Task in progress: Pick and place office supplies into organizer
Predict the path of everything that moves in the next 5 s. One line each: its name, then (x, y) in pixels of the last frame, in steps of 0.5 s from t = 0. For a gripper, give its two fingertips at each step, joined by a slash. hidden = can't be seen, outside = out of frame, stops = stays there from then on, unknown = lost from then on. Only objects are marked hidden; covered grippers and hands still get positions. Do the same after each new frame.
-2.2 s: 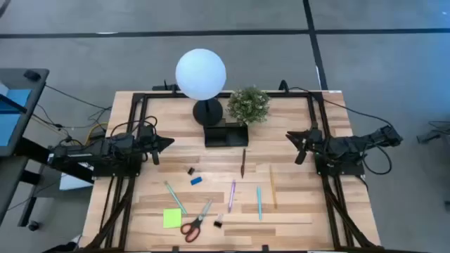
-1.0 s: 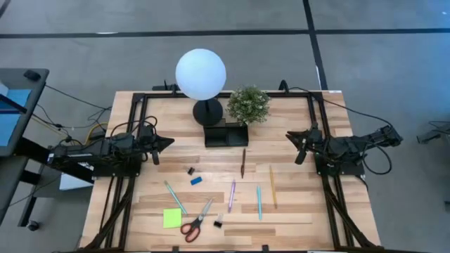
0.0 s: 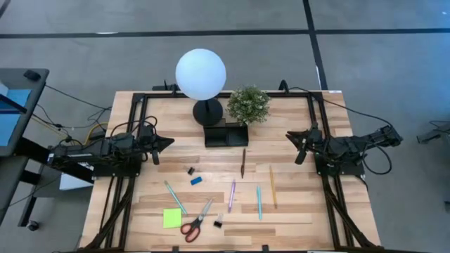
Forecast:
robot's left gripper: (175, 141)/(175, 141) (175, 141)/(175, 141) (174, 135)/(174, 135) (173, 132)/(173, 132) (171, 127)/(170, 129) (174, 125)/(174, 128) (182, 128)/(183, 131) (186, 131)/(188, 134) (189, 134)/(191, 136) stops
robot's right gripper: (286, 135)/(287, 132) (286, 135)/(287, 132) (286, 135)/(287, 132) (289, 127)/(290, 126) (299, 121)/(299, 119) (258, 138)/(259, 135) (263, 177)/(265, 173) (278, 206)/(284, 200) (275, 216)/(280, 211) (271, 210)/(277, 206) (272, 211)/(278, 209)

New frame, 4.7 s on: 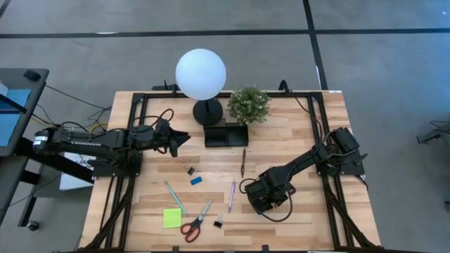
yellow pencil: (274, 187) (274, 187) (274, 187) (274, 187) (272, 187) (264, 181) (246, 158) (228, 134) (215, 131) (193, 152) (168, 175)
robot's left gripper: (189, 134)/(191, 136) (189, 134)/(191, 137) (189, 134)/(190, 137) (188, 132)/(190, 134) (188, 132)/(190, 134) (188, 132)/(190, 134) (191, 138)/(192, 140) (193, 133)/(193, 135) (201, 126)/(201, 131) (201, 119)/(201, 122) (165, 102)/(163, 108)
robot's right gripper: (271, 209)/(277, 206) (274, 213)/(279, 210) (274, 209)/(279, 207) (273, 207)/(278, 205) (274, 204)/(275, 204) (267, 201)/(267, 201) (255, 183)/(255, 183) (232, 158)/(232, 158) (209, 147)/(209, 147) (216, 139)/(216, 139) (255, 101)/(255, 100)

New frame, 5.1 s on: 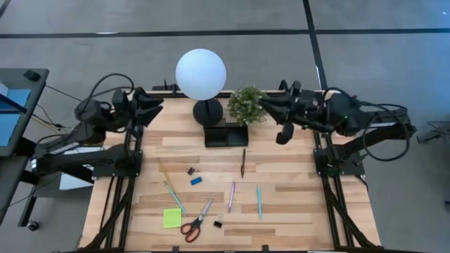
dark brown pen: (243, 163) (243, 163) (243, 163) (243, 163) (243, 163) (244, 163) (244, 163) (244, 164) (238, 170) (222, 129) (211, 115)
robot's left gripper: (165, 99)/(164, 105) (167, 99)/(168, 104) (176, 99)/(178, 104) stops
robot's right gripper: (258, 102)/(259, 99) (253, 127)/(258, 120) (240, 157)/(245, 156) (243, 151)/(248, 150) (247, 154)/(253, 153) (244, 152)/(250, 152) (237, 151)/(243, 151) (242, 156)/(245, 156) (234, 158)/(234, 158) (223, 98)/(223, 98) (203, 105)/(204, 105)

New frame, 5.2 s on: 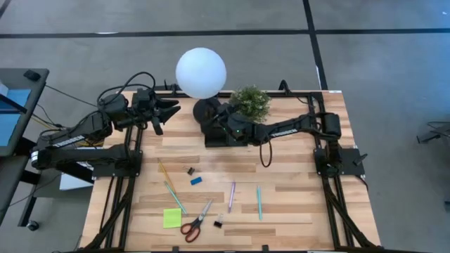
robot's left gripper: (179, 101)/(181, 106) (179, 102)/(181, 107) (179, 108)/(181, 113) (179, 109)/(181, 114) (177, 117)/(180, 121) (167, 150)/(172, 153) (159, 162)/(166, 165) (145, 157)/(154, 159) (157, 155)/(163, 155) (155, 164)/(161, 164) (169, 159)/(174, 160)
robot's right gripper: (207, 104)/(207, 103) (211, 115)/(211, 115) (218, 120)/(218, 120) (216, 124)/(218, 122) (215, 119)/(221, 114) (220, 120)/(225, 114) (225, 125)/(228, 120) (226, 127)/(229, 122) (226, 128)/(229, 123) stops

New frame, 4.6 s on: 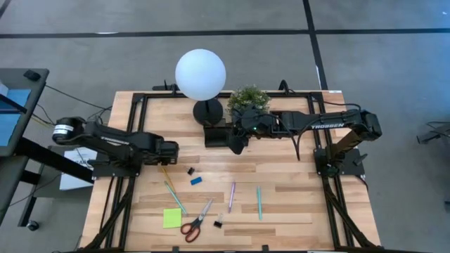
yellow pencil: (167, 176) (177, 173) stops
light blue pen: (259, 203) (259, 203) (259, 203) (259, 203) (259, 203) (259, 203) (259, 203) (257, 202) (257, 202) (257, 202) (241, 187)
robot's left gripper: (157, 164)/(163, 164) (181, 157)/(185, 158) (201, 159)/(204, 160) (195, 179)/(198, 181) (208, 171)/(211, 173) (216, 169)/(218, 171) stops
robot's right gripper: (225, 130)/(228, 125) (227, 131)/(229, 126) (226, 133)/(229, 127) (232, 135)/(235, 131) (247, 162)/(250, 157) (265, 181)/(269, 178) (258, 189)/(262, 187) (256, 187)/(260, 184) (256, 188)/(257, 187) (248, 189)/(248, 189) (239, 187)/(239, 187)

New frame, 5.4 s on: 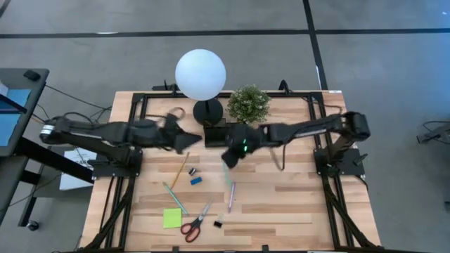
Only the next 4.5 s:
light blue pen: (227, 174) (221, 130) (219, 122) (218, 126) stops
robot's left gripper: (201, 135)/(202, 137) (176, 113)/(177, 115) (179, 115)/(180, 117) (185, 121)/(187, 123) (187, 136)/(189, 138) (182, 159)/(186, 161) (186, 152)/(190, 155) stops
robot's right gripper: (222, 157)/(222, 157) (222, 102)/(222, 102) (218, 111)/(218, 111) (216, 117)/(217, 115) (214, 118)/(217, 114) (218, 116)/(221, 112) (217, 125)/(219, 120) (218, 127)/(220, 123) stops

